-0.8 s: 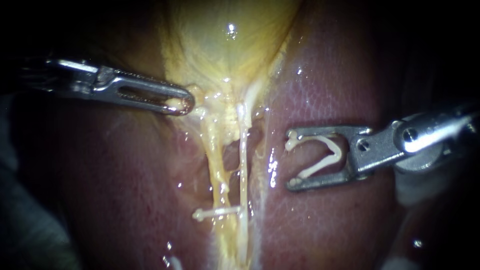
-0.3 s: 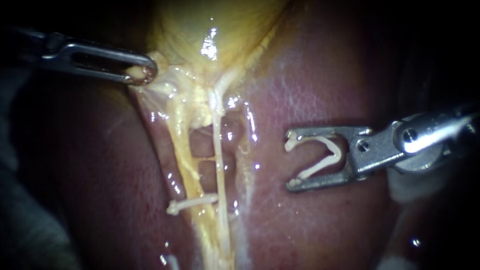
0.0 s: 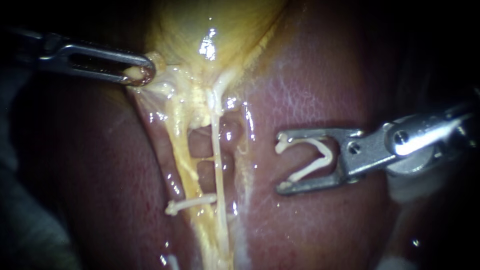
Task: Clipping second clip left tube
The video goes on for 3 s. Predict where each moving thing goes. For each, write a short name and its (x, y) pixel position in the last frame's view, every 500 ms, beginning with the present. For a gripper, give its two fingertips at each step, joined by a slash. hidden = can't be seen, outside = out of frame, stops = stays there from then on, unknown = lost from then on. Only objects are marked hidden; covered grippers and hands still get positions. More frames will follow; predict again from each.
white surgical clip: (307, 161) (250, 178) (232, 180) (215, 182) (196, 188) (188, 193) (185, 190)
right gripper: (277, 137)/(278, 191) (223, 157)/(221, 208) (207, 161)/(202, 209) (192, 165)/(184, 209) (173, 172)/(168, 213) (160, 177)/(160, 217) (157, 184)/(157, 202)

